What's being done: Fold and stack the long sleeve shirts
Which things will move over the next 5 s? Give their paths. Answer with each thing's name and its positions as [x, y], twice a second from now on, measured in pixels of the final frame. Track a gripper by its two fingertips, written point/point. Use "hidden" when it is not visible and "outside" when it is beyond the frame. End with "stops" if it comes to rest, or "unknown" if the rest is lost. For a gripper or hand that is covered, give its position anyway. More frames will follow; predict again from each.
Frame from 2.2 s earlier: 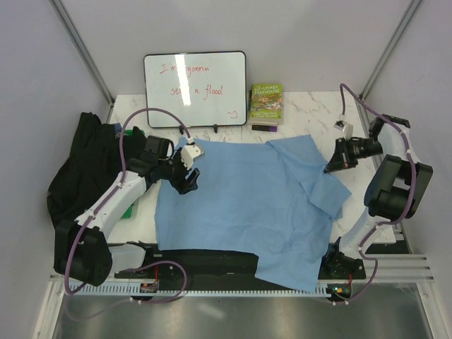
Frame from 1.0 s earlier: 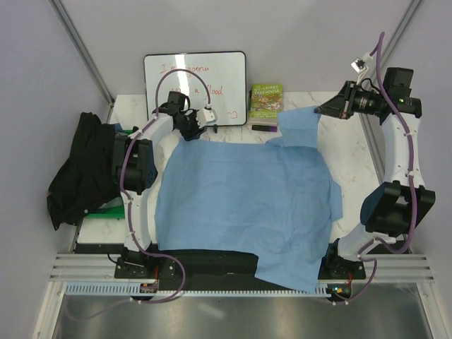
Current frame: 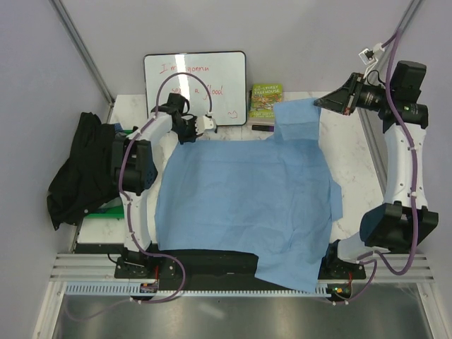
light blue long sleeve shirt: [252, 198] [252, 201] [251, 207] [251, 211] [250, 214] [249, 215] [249, 215] [249, 215] [252, 208] stops
robot's left gripper: [195, 141]/[195, 141] [185, 153]/[185, 153] [183, 166]/[183, 167] [189, 137]/[190, 151] [184, 171]/[184, 171] [182, 179]/[181, 185] [184, 172]/[185, 178] [184, 183]/[186, 187] [191, 167]/[194, 170] [196, 151]/[201, 164] [237, 184]/[237, 212]
robot's right gripper: [315, 102]/[315, 102] [316, 121]/[316, 121] [314, 151]/[314, 151] [311, 161]/[311, 161] [311, 159]/[311, 159] [308, 166]/[308, 166] [295, 152]/[295, 152] [304, 172]/[304, 172] [304, 154]/[304, 154] [295, 162]/[295, 162] [283, 182]/[283, 182]

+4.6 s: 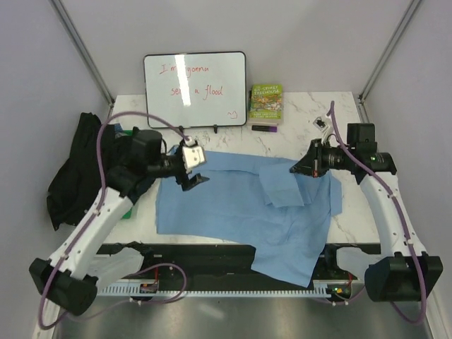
robot's left gripper: [204, 155]/[210, 178] [244, 195]/[242, 221] [268, 193]/[273, 217] [267, 205]/[275, 231] [278, 207]/[287, 228] [285, 191]/[293, 208] [286, 190]/[294, 206] [270, 193]/[270, 193] [258, 200]/[258, 200] [263, 249]/[263, 249] [255, 210]/[255, 210]
robot's right gripper: [291, 169]/[291, 169] [281, 185]/[281, 185] [283, 177]/[283, 177] [287, 170]/[287, 170] [288, 171]/[288, 171] [289, 174]/[289, 174] [289, 174]/[289, 174] [289, 176]/[289, 178] [287, 177]/[299, 183] [284, 162]/[294, 161] [280, 179]/[289, 176]

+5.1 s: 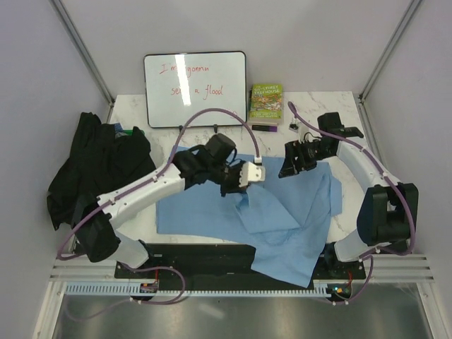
light blue long sleeve shirt: [251, 206] [251, 206] [251, 206] [252, 204] [252, 190] [255, 183] stops
robot's left gripper: [247, 193]/[247, 193] [212, 167]/[212, 167] [182, 154]/[187, 161] [186, 164]/[191, 170] [182, 168]/[187, 172] [211, 170]/[215, 183] [235, 209]/[234, 221] [191, 200]/[195, 212] [179, 208]/[183, 219] [174, 212]/[175, 222] [175, 216]/[175, 218]
robot's right gripper: [279, 176]/[291, 171] [283, 170]/[297, 165] [294, 172]/[306, 166] [300, 176]/[308, 172] [300, 160]/[307, 156] [314, 139]/[329, 132] [324, 211]/[330, 202] [321, 230]/[324, 218] [318, 222]/[319, 219] [319, 219]/[319, 219] [320, 219]/[320, 219]

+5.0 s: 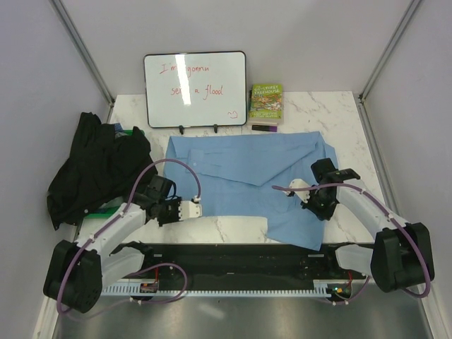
light blue long sleeve shirt: [255, 183] [256, 178] [256, 171] [256, 168] [256, 167] [256, 168] stops
robot's left gripper: [175, 216]/[175, 218] [175, 199]/[175, 199] [178, 166]/[178, 166] [180, 163]/[180, 163] [174, 158]/[177, 165] [179, 165]/[183, 172] [181, 176]/[183, 180] [250, 201]/[247, 213] [285, 222]/[282, 230] [287, 214]/[286, 220] [287, 211]/[287, 211]
robot's right gripper: [320, 219]/[320, 219] [323, 201]/[323, 201] [318, 167]/[318, 167] [312, 160]/[312, 160] [324, 157]/[332, 152] [324, 176]/[327, 174] [325, 187]/[325, 187] [327, 181]/[331, 179] [314, 181]/[314, 181] [313, 185]/[314, 184] [314, 185]/[314, 185]

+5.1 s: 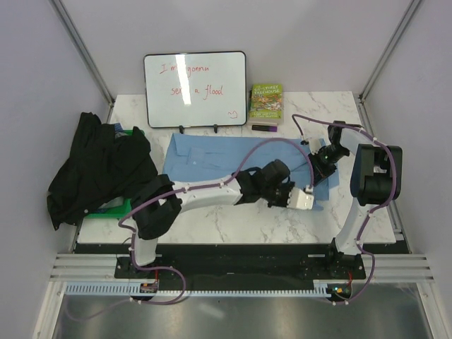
robot's left gripper: [290, 201]/[290, 201] [277, 160]/[277, 160] [275, 162]/[275, 162] [274, 161]/[274, 161] [273, 162]/[273, 162] [272, 158]/[275, 166] [261, 151]/[266, 164] [243, 173]/[246, 186] [239, 179]/[242, 192] [228, 172]/[233, 183] [198, 172]/[207, 180]
robot's right gripper: [314, 185]/[314, 185] [316, 173]/[320, 171] [319, 170]/[324, 168] [311, 181]/[317, 180] [308, 175]/[312, 174] [309, 179]/[309, 179] [312, 172]/[312, 172] [304, 172]/[304, 172] [292, 172]/[292, 172] [286, 161]/[290, 163] [318, 179]/[323, 179]

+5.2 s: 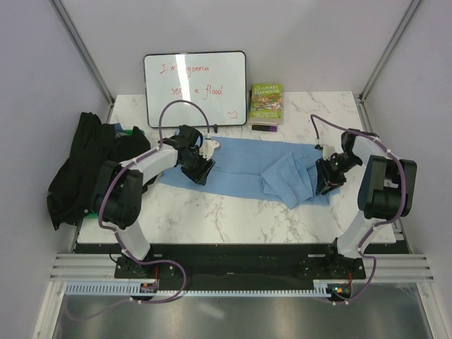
light blue long sleeve shirt: [251, 169] [255, 171] [261, 174] [261, 174] [261, 174] [261, 173] [261, 172] [261, 172] [261, 172] [265, 169] [268, 165]
robot's left gripper: [197, 177]/[204, 184] [207, 192]/[213, 198] [214, 194]/[221, 201] [217, 188]/[224, 197] [217, 188]/[224, 197] [220, 181]/[226, 191] [269, 174]/[277, 195] [269, 179]/[280, 197] [279, 173]/[288, 188] [287, 158]/[287, 158] [279, 86]/[279, 86]
robot's right gripper: [316, 193]/[321, 193] [328, 187]/[332, 186] [325, 175]/[332, 172] [309, 183]/[317, 179] [308, 184]/[318, 179] [306, 179]/[306, 179] [294, 169]/[294, 169] [296, 166]/[296, 166] [296, 167]/[296, 167] [301, 159]/[301, 163] [320, 150]/[321, 151]

